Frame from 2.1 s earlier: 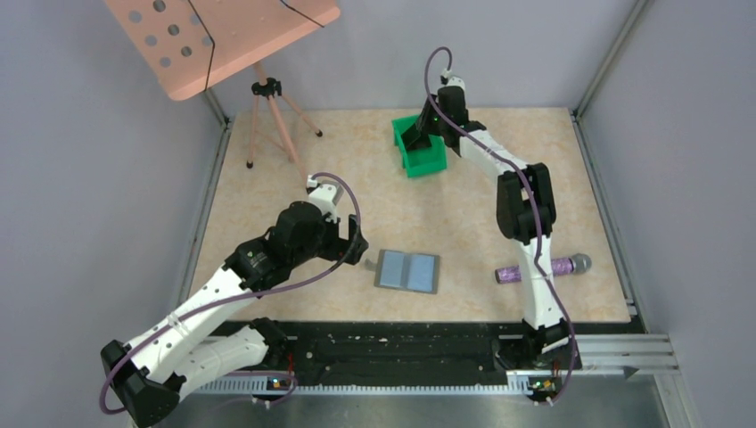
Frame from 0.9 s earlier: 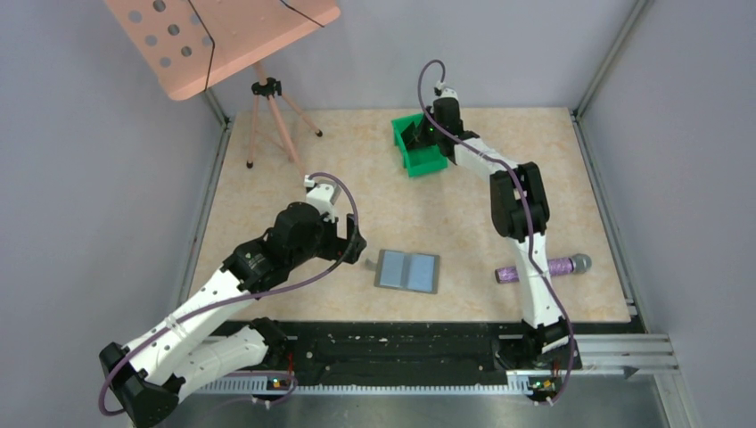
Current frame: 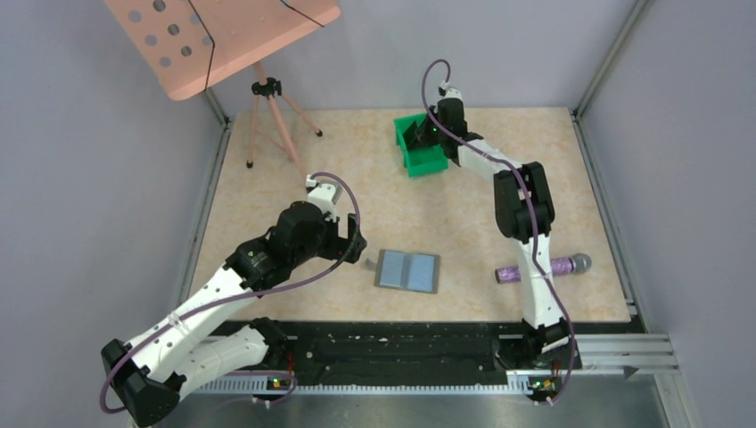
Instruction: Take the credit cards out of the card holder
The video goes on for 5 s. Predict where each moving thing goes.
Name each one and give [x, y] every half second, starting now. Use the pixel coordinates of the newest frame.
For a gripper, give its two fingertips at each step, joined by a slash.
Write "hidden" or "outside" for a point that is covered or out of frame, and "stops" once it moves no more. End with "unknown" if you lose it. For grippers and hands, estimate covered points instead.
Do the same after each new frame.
robot's left gripper: [332, 234]/[364, 242] [332, 234]/[364, 242] [332, 234]/[364, 242] [331, 234]/[364, 242] [335, 242]/[367, 247] [328, 261]/[358, 261] [333, 267]/[361, 265] [344, 268]/[368, 267] [335, 257]/[360, 254] stops
robot's right gripper: [417, 132]/[417, 132] [419, 131]/[419, 131] [423, 132]/[425, 133] [425, 134]/[431, 136] [435, 131]/[442, 133] [403, 237]/[413, 238] [391, 277]/[401, 278] [407, 278]/[418, 277] [395, 274]/[415, 270] [393, 277]/[412, 271] [397, 274]/[402, 273]

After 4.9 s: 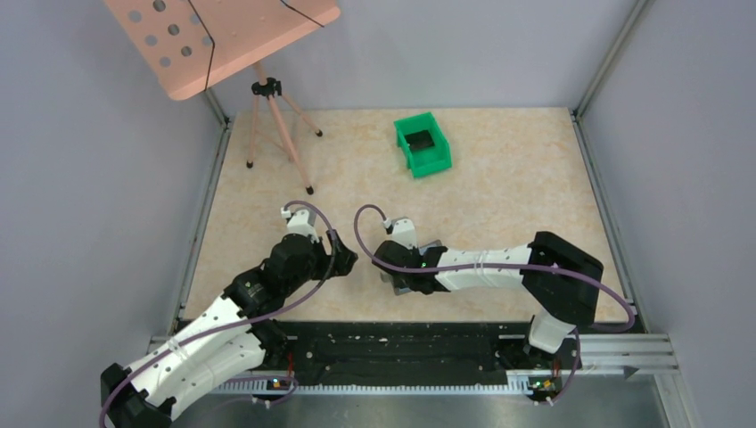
grey and blue card holder: [416, 267] [409, 271] [411, 273] [404, 275] stops
robot's left gripper: [330, 258]/[355, 255] [339, 264]/[364, 262] [348, 273]/[371, 271] [351, 275]/[373, 272] [349, 275]/[372, 272] [347, 272]/[368, 269] [335, 267]/[358, 263] [330, 267]/[354, 262] stops
robot's right gripper: [398, 274]/[403, 272] [390, 277]/[395, 276] [392, 277]/[401, 276] [400, 269]/[406, 268] [422, 268]/[432, 268] [394, 258]/[402, 257] [384, 271]/[400, 271] [381, 278]/[399, 276] stops

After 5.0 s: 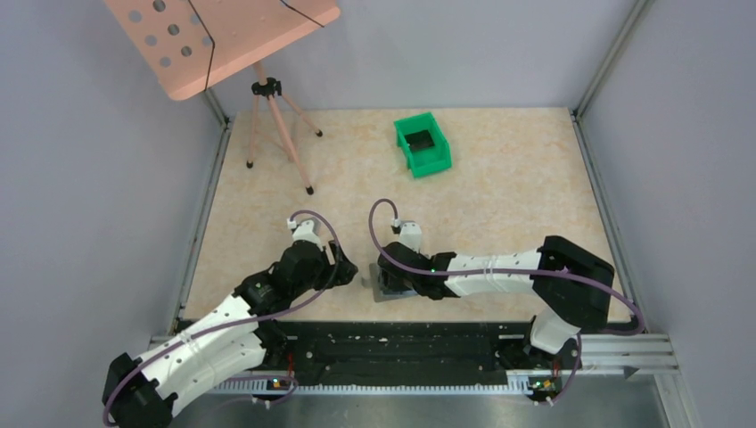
black credit card: [390, 279] [391, 279] [393, 279] [395, 277] [399, 276] [402, 275] stops
robot's left gripper: [332, 272]/[356, 268] [339, 274]/[361, 271] [342, 275]/[363, 271] [345, 273]/[365, 270] [346, 272]/[366, 269] [346, 272]/[366, 269] [357, 276]/[371, 274] [373, 261]/[382, 260] [387, 250]/[388, 250] [391, 257]/[391, 257] [393, 259]/[393, 259]
robot's right gripper: [380, 278]/[395, 277] [381, 276]/[396, 276] [381, 276]/[396, 276] [382, 275]/[394, 275] [387, 273]/[396, 274] [392, 272]/[401, 273] [398, 272]/[404, 273] stops

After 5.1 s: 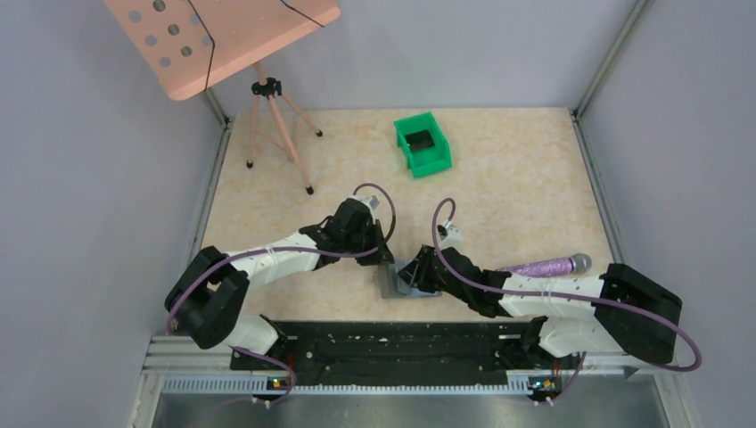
robot's left gripper: [394, 261]/[395, 261] [400, 265]/[401, 265] [407, 269]/[407, 269] [407, 270]/[408, 270] [396, 274]/[397, 273] [393, 279]/[401, 277] [400, 275]/[408, 273] [403, 275]/[409, 273] [407, 276]/[408, 275] [405, 271]/[405, 271] [395, 269]/[395, 269]
robot's right gripper: [398, 272]/[406, 273] [400, 270]/[412, 272] [406, 267]/[419, 269] [411, 271]/[417, 271] [413, 275]/[417, 275] [417, 280]/[420, 281] [417, 281]/[421, 282] [418, 281]/[421, 282] [418, 281]/[421, 282] [425, 282]/[428, 283] [429, 282]/[433, 283]

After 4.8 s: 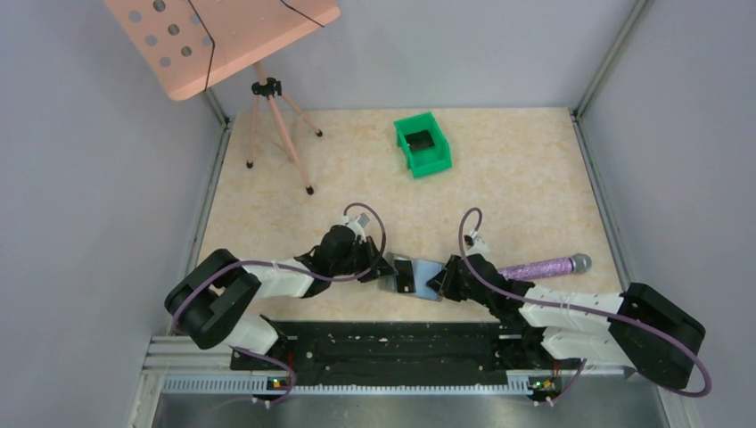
black credit card: [404, 275] [400, 276] [400, 285] [400, 293] [399, 296] [402, 292] [409, 271] [432, 187] [440, 138] [438, 140] [434, 138]
robot's left gripper: [397, 271]/[397, 271] [395, 263]/[395, 263] [393, 278]/[393, 278] [395, 286]/[395, 286] [395, 287]/[395, 287] [395, 287]/[395, 287] [380, 266]/[398, 276] [337, 238]/[368, 248] [315, 232]/[349, 240] stops
robot's right gripper: [428, 282]/[431, 283] [428, 268]/[434, 268] [425, 262]/[435, 258] [410, 277]/[414, 271] [410, 281]/[412, 277] [413, 282]/[413, 282] [420, 266]/[420, 266] [446, 175]/[447, 175] [448, 130]/[448, 130] [440, 138]/[440, 138] [434, 136]/[434, 136]

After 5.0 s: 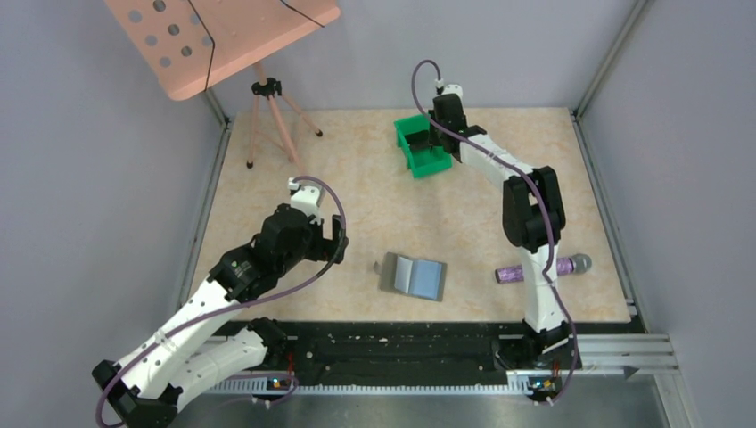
black credit card: [433, 138] [430, 138] [428, 139] [425, 141] [423, 142] [422, 142] [421, 142] [418, 139] stops

